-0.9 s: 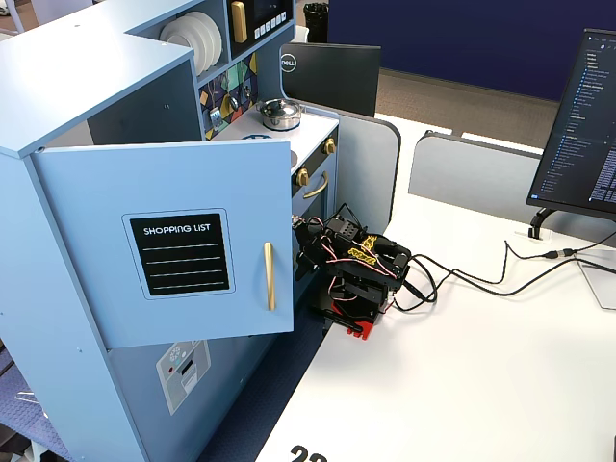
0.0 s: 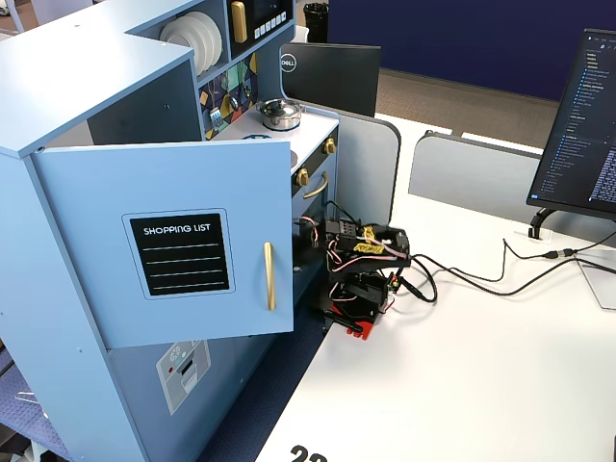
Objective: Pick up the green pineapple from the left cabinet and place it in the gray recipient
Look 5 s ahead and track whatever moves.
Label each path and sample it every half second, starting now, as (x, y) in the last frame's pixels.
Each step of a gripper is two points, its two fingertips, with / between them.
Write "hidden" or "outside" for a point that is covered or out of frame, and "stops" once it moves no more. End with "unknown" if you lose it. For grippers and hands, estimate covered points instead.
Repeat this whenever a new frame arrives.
green toy pineapple: hidden hidden hidden hidden hidden hidden hidden (255, 137) (228, 137) hidden hidden
black robot gripper: (269, 270)/(267, 264) (250, 261)/(248, 240) (232, 263)/(228, 238) (216, 265)/(211, 241) (207, 265)/(203, 249) (223, 254)/(221, 239) (246, 212)/(247, 198) (253, 160)/(258, 148) (223, 150)/(229, 140) (219, 163)/(226, 142) (272, 213)/(270, 196)

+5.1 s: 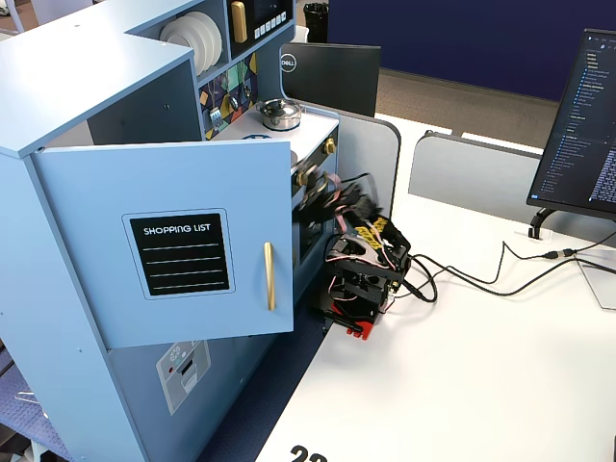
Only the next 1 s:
black robot gripper: (285, 224)/(281, 210) (289, 247)/(285, 237) (294, 269)/(290, 264)

